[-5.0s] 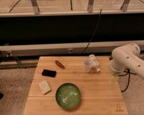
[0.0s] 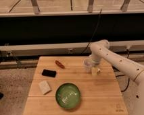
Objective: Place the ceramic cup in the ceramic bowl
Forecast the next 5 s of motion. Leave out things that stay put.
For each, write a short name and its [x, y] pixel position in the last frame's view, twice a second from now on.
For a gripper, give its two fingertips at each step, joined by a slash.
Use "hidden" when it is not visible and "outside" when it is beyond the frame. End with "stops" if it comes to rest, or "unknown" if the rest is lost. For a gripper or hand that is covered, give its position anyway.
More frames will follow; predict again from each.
robot's right gripper: [93, 75]/[88, 63] [93, 74]/[88, 62] [92, 74]/[87, 62] [92, 74]/[87, 62] [92, 74]/[87, 62] [92, 74]/[87, 62] [91, 74]/[87, 62] [91, 74]/[87, 62] [91, 74]/[87, 62] [91, 74]/[87, 62] [90, 70]/[88, 65]

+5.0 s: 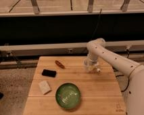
white ceramic cup: [88, 65] [87, 67] [85, 69] [84, 72] [82, 74] [80, 76] [79, 78] [77, 80] [76, 82] [74, 84] [72, 87]
green ceramic bowl: [68, 96] [67, 97] [67, 97] [66, 98] [65, 98] [65, 99] [64, 99] [63, 100] [63, 101] [62, 101] [61, 102]
robot's right gripper: [90, 70]/[88, 65] [88, 68]/[88, 67] [87, 69]/[87, 68] [86, 70]/[85, 69] [85, 72]/[84, 71] [83, 77]/[82, 76] [80, 80]/[79, 79] [77, 83]/[77, 82] [75, 85]/[74, 84] [73, 86]/[73, 85] [71, 87]/[70, 86]

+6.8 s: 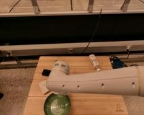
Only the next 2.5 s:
white ceramic cup: [62, 89] [55, 97] [53, 101] [51, 103] [53, 103] [58, 106]
robot's right gripper: [63, 91]/[62, 90] [62, 99]/[61, 98] [59, 104]/[57, 104] [59, 106]/[52, 103] [65, 107]/[49, 98] [67, 105]/[51, 95]

